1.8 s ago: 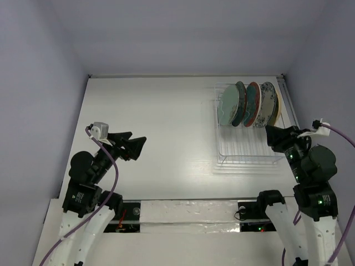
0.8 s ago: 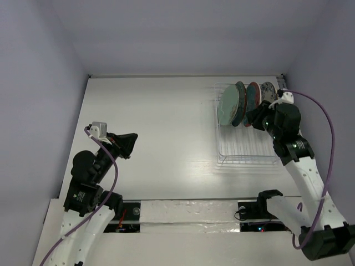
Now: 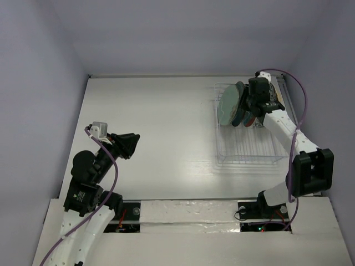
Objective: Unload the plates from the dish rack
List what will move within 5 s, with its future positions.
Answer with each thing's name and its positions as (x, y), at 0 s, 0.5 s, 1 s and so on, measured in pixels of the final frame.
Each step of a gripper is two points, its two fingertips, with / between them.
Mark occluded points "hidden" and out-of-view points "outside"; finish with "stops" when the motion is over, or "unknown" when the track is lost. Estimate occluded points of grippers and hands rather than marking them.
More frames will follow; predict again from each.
dark teal plate: (238, 104) (238, 104) (236, 88) (207, 94) (158, 123) (158, 125) (171, 123) (175, 123) stops
right gripper: (240, 103)/(246, 105) (237, 100)/(241, 101) (238, 93)/(242, 94) (214, 99)/(217, 101) (169, 121)/(171, 123) (169, 126)/(170, 129) (180, 128)/(182, 130) (183, 128)/(187, 132) (208, 113)/(211, 116) (225, 107)/(229, 109) (232, 106)/(237, 107)

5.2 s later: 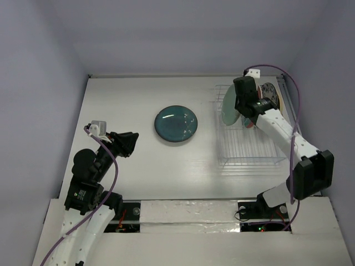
light green flower plate: (232, 104) (224, 91) (179, 115) (176, 118) (175, 122) stops
right gripper: (235, 105)/(239, 106) (232, 102)/(235, 104) (192, 116)/(194, 118) (187, 119)/(189, 121) (181, 125)/(188, 129) (177, 134)/(186, 135) (217, 113)/(221, 115) (258, 106)/(263, 109) (261, 110)/(267, 112) (264, 113)/(270, 115) (269, 109)/(273, 110)

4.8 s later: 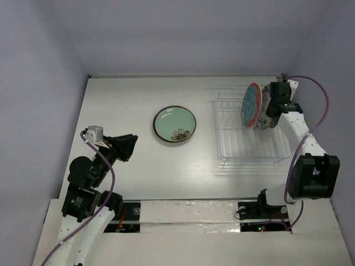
white plate with blue floral rim: (266, 106) (275, 93) (251, 71) (185, 105) (169, 117) (172, 120) (173, 122) stops
right gripper: (266, 112)/(270, 114) (274, 103)/(277, 104) (258, 97)/(261, 99) (198, 114)/(200, 117) (182, 123)/(184, 126) (184, 127)/(186, 130) (182, 129)/(187, 133) (182, 128)/(190, 132) (229, 115)/(235, 119) (272, 105)/(277, 109) (270, 108)/(276, 111)

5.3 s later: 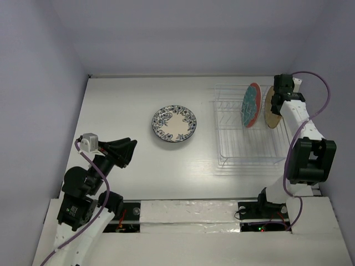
yellow bird plate: (273, 106) (275, 109) (278, 107) (278, 105) (275, 91) (273, 67) (177, 110) (171, 117) (172, 120) stops
right gripper: (272, 109)/(277, 111) (272, 111)/(277, 112) (274, 108)/(278, 109) (272, 104)/(276, 106) (269, 94)/(273, 96) (272, 84)/(275, 86) (193, 112)/(195, 115) (185, 120)/(187, 122) (185, 122)/(187, 124) (179, 126)/(189, 129) (207, 119)/(212, 121)

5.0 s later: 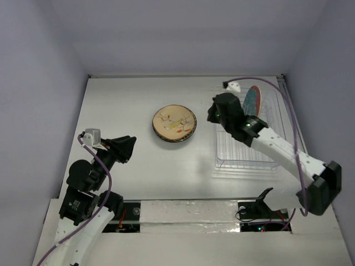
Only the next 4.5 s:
red and teal plate: (251, 108) (251, 108) (251, 108) (254, 105) (245, 100) (215, 92) (170, 115) (171, 118) (172, 121) (172, 121)
right gripper: (207, 119)/(212, 121) (243, 107)/(248, 109) (245, 107)/(251, 109) (247, 103)/(251, 105) (245, 98)/(248, 100) (234, 92)/(236, 95) (188, 110)/(190, 112) (184, 114)/(192, 119) (181, 119)/(194, 125) (191, 116)/(196, 123)

